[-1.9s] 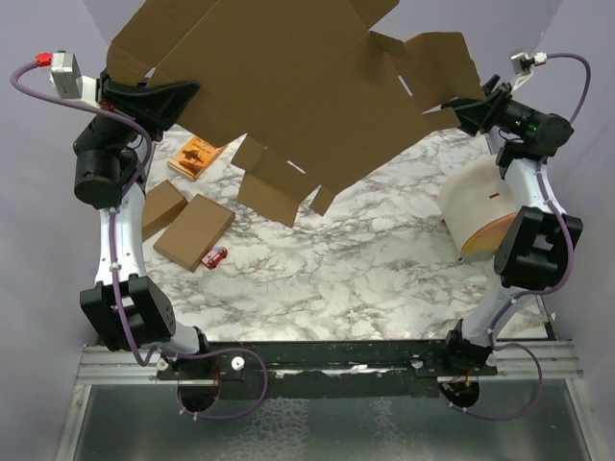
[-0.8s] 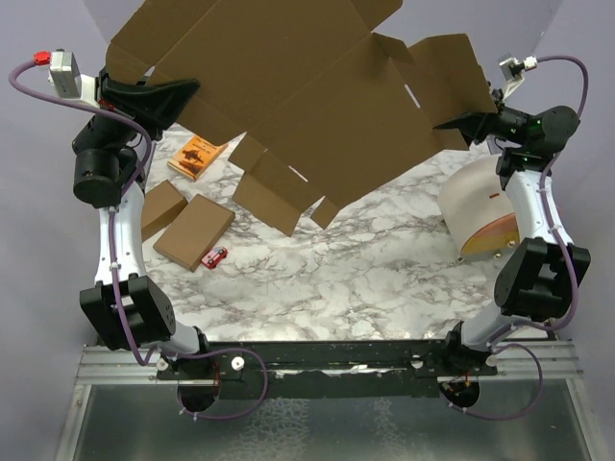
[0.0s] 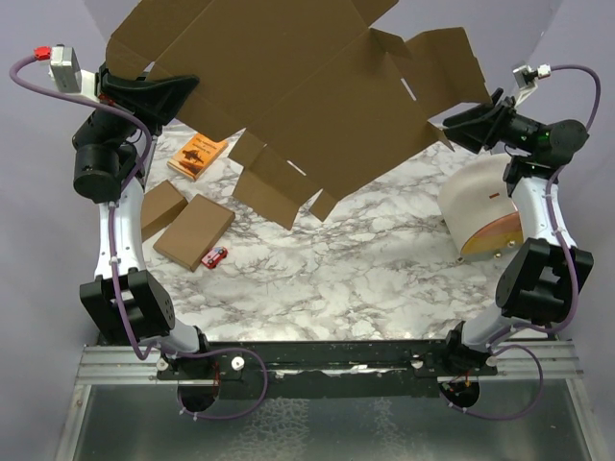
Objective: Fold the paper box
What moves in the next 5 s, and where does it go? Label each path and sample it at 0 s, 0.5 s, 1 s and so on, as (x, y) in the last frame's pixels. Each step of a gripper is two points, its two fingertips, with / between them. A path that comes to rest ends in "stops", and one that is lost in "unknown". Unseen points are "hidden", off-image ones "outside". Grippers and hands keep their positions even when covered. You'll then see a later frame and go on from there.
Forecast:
brown cardboard box: (293, 83) (293, 83) (290, 81) (290, 92) (290, 103) (301, 111) (311, 132) (307, 135) (308, 145) (314, 161) (321, 185)
robot's left gripper: (192, 72)/(192, 72) (192, 72)/(192, 72) (192, 72)/(192, 72) (192, 72)/(192, 72) (202, 88)/(202, 88) (227, 111)/(227, 111) (235, 116)/(235, 116) (243, 130)/(243, 130) (249, 132)/(249, 132) (266, 148)/(266, 148) (265, 155)/(265, 155)
robot's right gripper: (443, 130)/(444, 120) (433, 134)/(433, 125) (427, 133)/(427, 131) (425, 137)/(425, 136) (430, 151)/(437, 131) (437, 148)/(448, 109) (419, 145)/(425, 122) (394, 153)/(395, 151) (391, 146)/(392, 144) (386, 157)/(387, 156) (380, 159)/(392, 142)

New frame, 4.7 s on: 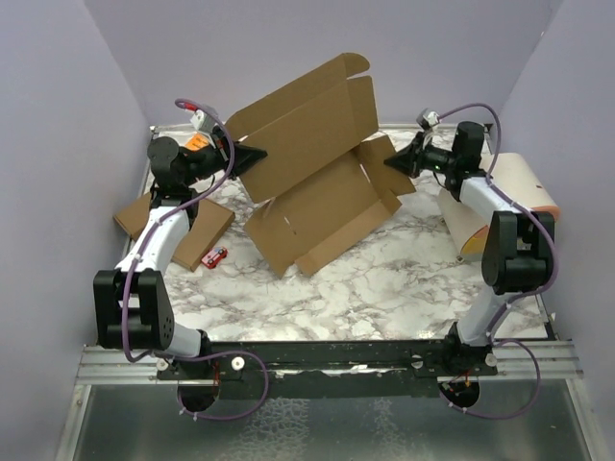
brown cardboard box: (316, 167) (316, 191) (302, 205) (298, 206) (298, 206) (301, 196) (305, 190) (306, 195) (308, 202) (311, 210) (318, 224)
robot's left gripper: (266, 151)/(266, 151) (260, 157)/(260, 157) (242, 173)/(243, 173) (239, 174)/(239, 174) (239, 174)/(239, 174) (247, 170)/(247, 170) (266, 171)/(266, 171) (271, 176)/(271, 176) (269, 177)/(269, 177) (269, 182)/(269, 182) (268, 183)/(268, 184)
robot's right gripper: (384, 161)/(385, 159) (387, 175)/(397, 144) (369, 279)/(356, 246) (356, 282)/(342, 252) (347, 268)/(339, 250) (341, 252)/(339, 249) (335, 254)/(334, 253) (337, 257)/(333, 252) (356, 261)/(345, 239) (373, 261)/(362, 230) (371, 238)/(370, 207)

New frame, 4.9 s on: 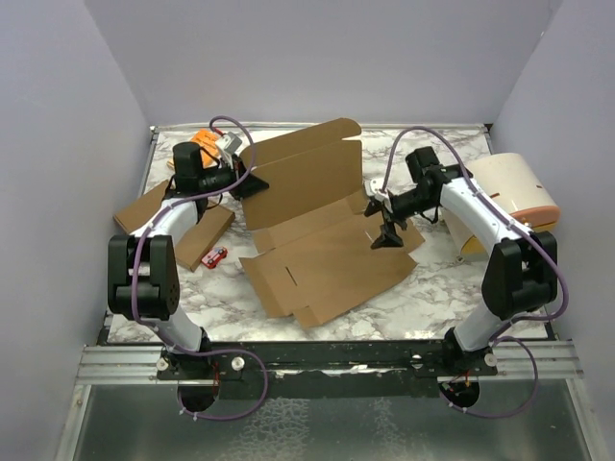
brown cardboard box: (318, 225) (320, 220) (317, 208) (310, 187) (302, 160) (301, 163) (307, 192) (307, 197) (307, 195) (305, 176) (305, 167)
robot's left gripper: (269, 184)/(269, 184) (265, 177)/(266, 177) (258, 170)/(259, 170) (247, 159)/(247, 159) (247, 127)/(247, 127) (265, 156)/(265, 156) (267, 165)/(267, 165) (266, 160)/(266, 161) (266, 159)/(266, 159) (263, 144)/(263, 144) (265, 137)/(265, 137)
robot's right gripper: (372, 245)/(366, 215) (374, 198)/(392, 181) (376, 193)/(389, 182) (377, 184)/(378, 183) (366, 147)/(366, 146) (358, 164)/(360, 161) (359, 173)/(364, 164) (368, 181)/(376, 167) (377, 176)/(387, 158) (375, 167)/(375, 166) (376, 139)/(376, 138)

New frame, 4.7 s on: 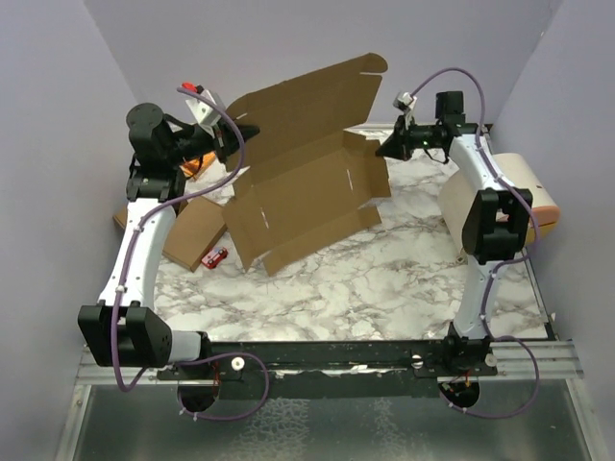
brown cardboard box: (304, 166) (305, 167) (307, 170) (309, 176) (309, 176) (309, 177) (309, 177) (309, 177) (305, 178) stops
robot's left gripper: (259, 126)/(259, 127) (271, 149)/(271, 149) (276, 163)/(276, 163) (276, 171)/(276, 171) (276, 170)/(276, 171) (275, 172)/(275, 172) stops
robot's right gripper: (375, 152)/(376, 151) (372, 150)/(373, 149) (373, 170)/(373, 168) (373, 183)/(374, 180) (372, 183)/(375, 174) (386, 178)/(390, 160) (397, 121)/(398, 120) (370, 146)/(371, 145) (365, 180)/(366, 177) (359, 191)/(361, 183) (350, 192)/(353, 180)

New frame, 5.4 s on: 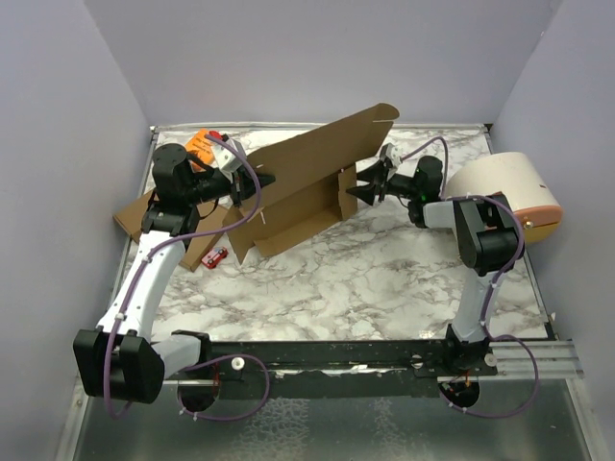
brown cardboard box: (302, 180) (302, 179) (302, 179) (303, 179) (311, 191) (317, 209) (320, 216) (322, 217) (323, 217) stops
robot's left gripper: (276, 177)/(276, 178) (276, 177)/(277, 177) (277, 177)/(277, 177) (269, 164)/(273, 170) (241, 160)/(265, 173) (212, 164)/(246, 170) (201, 171)/(229, 168) (227, 169)/(244, 165) (255, 174)/(255, 174) stops
robot's right gripper: (347, 189)/(352, 177) (347, 186)/(350, 177) (348, 180)/(349, 177) (350, 172)/(351, 171) (361, 169)/(362, 167) (372, 196)/(372, 195) (377, 198)/(378, 196) (378, 198)/(378, 197) (377, 198)/(378, 197) (376, 212)/(379, 207) (382, 212)/(383, 211)

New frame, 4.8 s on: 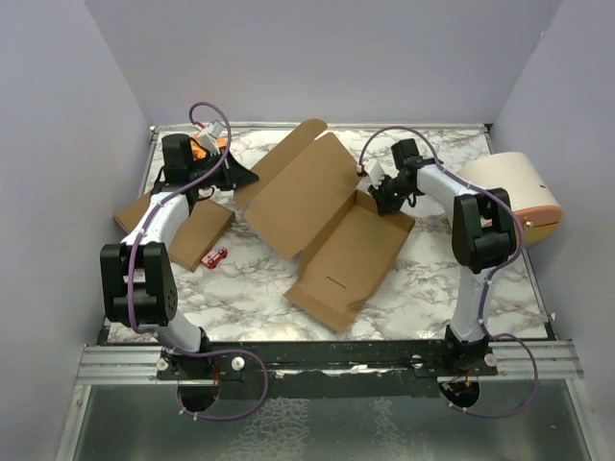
brown cardboard box: (324, 223) (323, 220) (323, 218) (322, 216) (320, 214) (318, 211) (316, 206) (317, 202) (318, 199) stops
robot's left gripper: (257, 176)/(257, 176) (259, 176)/(259, 176) (258, 175)/(258, 175) (259, 174)/(259, 174) (258, 171)/(258, 171) (258, 167)/(258, 167) (258, 158)/(258, 158) (263, 151)/(263, 151) (267, 152)/(267, 152) (274, 151)/(274, 151) (279, 141)/(279, 141)
robot's right gripper: (380, 213)/(381, 212) (380, 215)/(385, 208) (383, 208)/(384, 206) (384, 205)/(385, 204) (380, 214)/(384, 206) (378, 208)/(382, 201) (374, 209)/(381, 200) (384, 195)/(394, 182) (401, 220)/(401, 219) (401, 226)/(402, 225) (392, 223)/(396, 214)

